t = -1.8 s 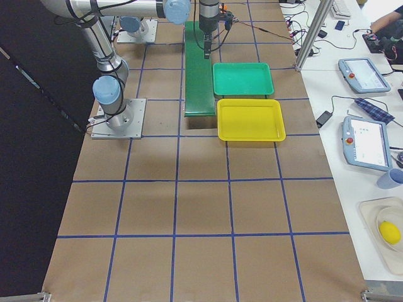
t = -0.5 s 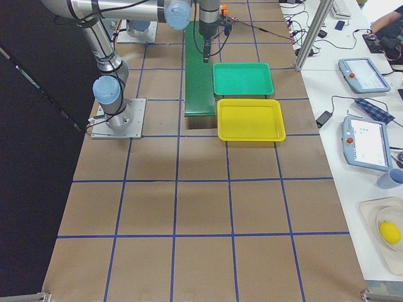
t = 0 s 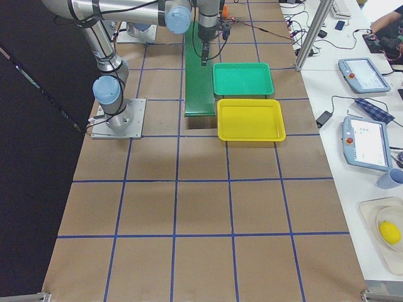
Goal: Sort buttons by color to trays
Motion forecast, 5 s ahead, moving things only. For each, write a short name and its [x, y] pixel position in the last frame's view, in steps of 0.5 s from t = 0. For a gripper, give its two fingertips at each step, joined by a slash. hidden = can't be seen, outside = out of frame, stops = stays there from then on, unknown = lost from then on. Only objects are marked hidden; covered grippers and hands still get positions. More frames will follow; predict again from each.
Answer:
orange cylinder: [224, 11] hidden hidden hidden hidden hidden hidden [196, 26] [196, 29] [196, 30] [196, 32]
robot's left gripper: [222, 9]/[221, 15] [221, 12]/[220, 18] [222, 15]/[221, 18] [224, 10]/[223, 13] [215, 8]/[211, 10] [201, 18]/[194, 19] [199, 23]/[193, 24] [213, 10]/[201, 12] outside/[219, 0] outside/[226, 3] [222, 4]/[224, 10]

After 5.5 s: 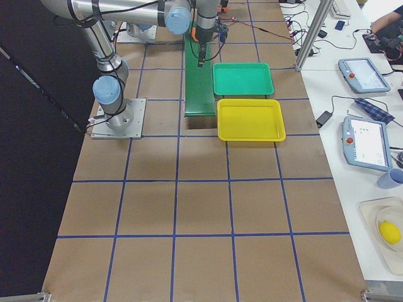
orange cylinder: [196, 35] hidden hidden hidden hidden hidden hidden hidden [196, 48] [197, 50] [197, 51]
orange cylinder with white print: [220, 8] hidden hidden hidden hidden hidden hidden hidden hidden hidden [196, 40]
robot's left gripper: [222, 8]/[223, 13] [222, 6]/[223, 10] [215, 4]/[214, 7] [204, 16]/[199, 18] [202, 26]/[196, 27] [206, 24]/[195, 27] [218, 5]/[208, 9] [220, 5]/[212, 8] [219, 11]/[210, 13] [217, 12]/[207, 14] [212, 14]/[208, 15]
robot's right gripper: [201, 54]/[200, 67] [193, 56]/[192, 68] [193, 55]/[192, 67] [193, 54]/[192, 66] [194, 55]/[193, 67] [195, 55]/[194, 67] [198, 54]/[197, 67] [199, 54]/[198, 67] [202, 59]/[202, 71] [204, 61]/[204, 74] [208, 57]/[208, 69]

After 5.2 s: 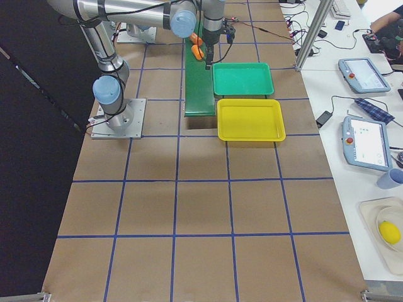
orange cylinder: [197, 52] [197, 54] [197, 56] [197, 58] [198, 60] [198, 62] [198, 64] [198, 66] [198, 69] [198, 71] [198, 73]
orange cylinder with white print: [196, 40] [197, 41] [197, 42] [197, 44] [197, 46] [197, 48] [197, 50] [197, 52] [197, 54] [197, 56] [197, 58]
robot's left gripper: [211, 12]/[208, 13] [209, 13]/[205, 15] [203, 26]/[198, 28] [207, 20]/[199, 24] [213, 5]/[203, 8] outside/[213, 0] outside/[215, 2] [221, 3]/[211, 3] stops

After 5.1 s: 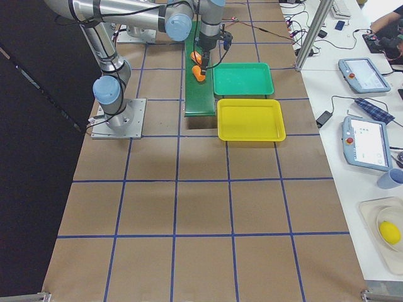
orange cylinder: [198, 74] [198, 76] [198, 78] [199, 80] [199, 82] [199, 85] [199, 87] [199, 90] [199, 92] [200, 94] [200, 97]
orange cylinder with white print: [197, 59] [197, 60] [198, 62] [198, 64] [198, 67] [198, 69] [198, 71] [198, 73] [198, 76] [198, 78] [199, 80]
green push button: [200, 43] [200, 45] [200, 47] [200, 49] [200, 51] [200, 53] [201, 55] [201, 57] [201, 59] [201, 60] [201, 62]
robot's left gripper: [220, 5]/[209, 4] [220, 6]/[210, 6] [221, 8]/[211, 8] [222, 7]/[213, 7] [216, 2]/[208, 3] [205, 9]/[200, 13] [201, 22]/[201, 28] [200, 31]/[202, 37] [204, 21]/[205, 28] [212, 3]/[208, 9] outside/[211, 2]
robot's right gripper: [204, 63]/[203, 75] [205, 62]/[203, 74] [207, 62]/[206, 74] [208, 63]/[207, 75] [208, 63]/[207, 75] [205, 65]/[203, 77] [208, 63]/[200, 74] [214, 55]/[199, 63] [214, 53]/[198, 60] [212, 52]/[196, 58] [207, 54]/[192, 59]

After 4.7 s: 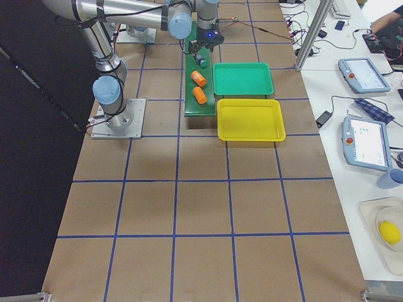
orange cylinder: [200, 95] [200, 97] [200, 100] [200, 103] [201, 105] [204, 107] [207, 108] [211, 116] [211, 130] [212, 140] [212, 140]
orange cylinder with white print: [198, 79] [199, 81] [199, 83] [200, 85] [200, 87] [201, 89] [201, 91] [201, 94] [201, 97] [202, 99] [202, 101]
green push button: [201, 61] [201, 63] [201, 65] [201, 67] [201, 70] [202, 72] [205, 72] [212, 73] [222, 79] [228, 84] [228, 84]
robot's left gripper: [215, 1]/[209, 6] outside/[212, 1] [221, 1]/[210, 2] [219, 2]/[209, 3] [219, 4]/[209, 5] [219, 5]/[210, 6] outside/[210, 0] [213, 1]/[209, 5] [201, 17]/[201, 23] [197, 24]/[199, 30] [205, 14]/[206, 21]
robot's right gripper: [210, 52]/[195, 58] [206, 55]/[191, 60] [208, 57]/[194, 62] [209, 60]/[195, 65] [207, 65]/[194, 70] [206, 68]/[194, 72] [205, 70]/[199, 72] [219, 64]/[213, 67] [229, 74]/[224, 76] [234, 70]/[221, 75] [231, 61]/[217, 67]

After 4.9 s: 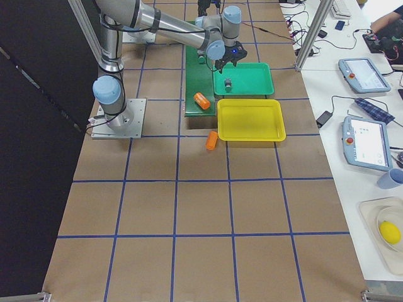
orange cylinder with white print: [202, 101] [202, 104] [202, 108] [202, 124] [202, 137] stops
green push button: [201, 59] [201, 60] [201, 62] [201, 64] [202, 66] [202, 68] [202, 70] [202, 73] [203, 75] [215, 69] [228, 64]
robot's left gripper: [204, 16]/[205, 23] [210, 1]/[209, 7] outside outside outside outside/[210, 1] outside/[208, 1] [217, 1]/[208, 3] [215, 3]/[210, 5] outside/[214, 1] [213, 4]/[212, 7]
robot's right gripper: [232, 62]/[218, 68] [226, 57]/[212, 63] [222, 58]/[208, 64] [217, 59]/[202, 63] [211, 63]/[196, 65] [209, 65]/[194, 66] [208, 66]/[194, 68] [208, 69]/[195, 70] [205, 73]/[199, 74] [220, 63]/[214, 65] [232, 61]/[226, 64]

